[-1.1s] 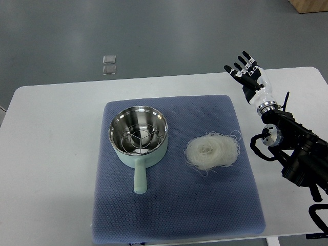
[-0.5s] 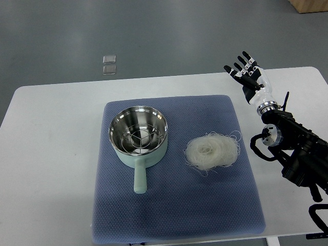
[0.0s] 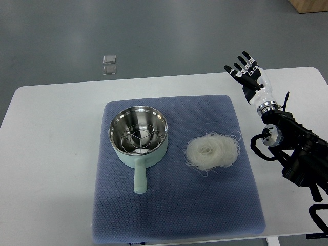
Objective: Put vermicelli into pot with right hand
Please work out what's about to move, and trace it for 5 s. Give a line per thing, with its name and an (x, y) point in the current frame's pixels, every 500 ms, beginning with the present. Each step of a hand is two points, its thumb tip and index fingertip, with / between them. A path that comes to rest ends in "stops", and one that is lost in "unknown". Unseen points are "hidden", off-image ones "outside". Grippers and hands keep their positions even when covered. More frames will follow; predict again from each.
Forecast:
white vermicelli bundle: (213, 152) (213, 152) (213, 152) (213, 152) (213, 152) (212, 152) (212, 150) (213, 148) (199, 126) (171, 104) (146, 117)
right robot hand: (225, 67)/(243, 52) (224, 62)/(243, 43) (223, 92)/(223, 53) (231, 116)/(207, 80) (227, 151)/(195, 125) (224, 163)/(192, 138) (225, 159)/(196, 138) (225, 152)/(202, 136) (214, 129)/(192, 113) (186, 107)/(163, 88) (161, 119)/(132, 104)

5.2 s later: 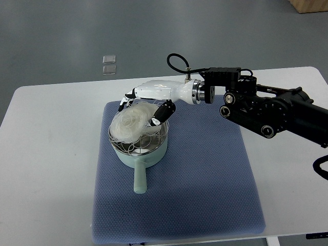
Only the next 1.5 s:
white vermicelli bundle: (136, 122) (141, 130) stops
right robot hand: (151, 124)/(119, 110) (145, 104)/(121, 66) (175, 90)/(170, 57) (215, 79)/(232, 58)

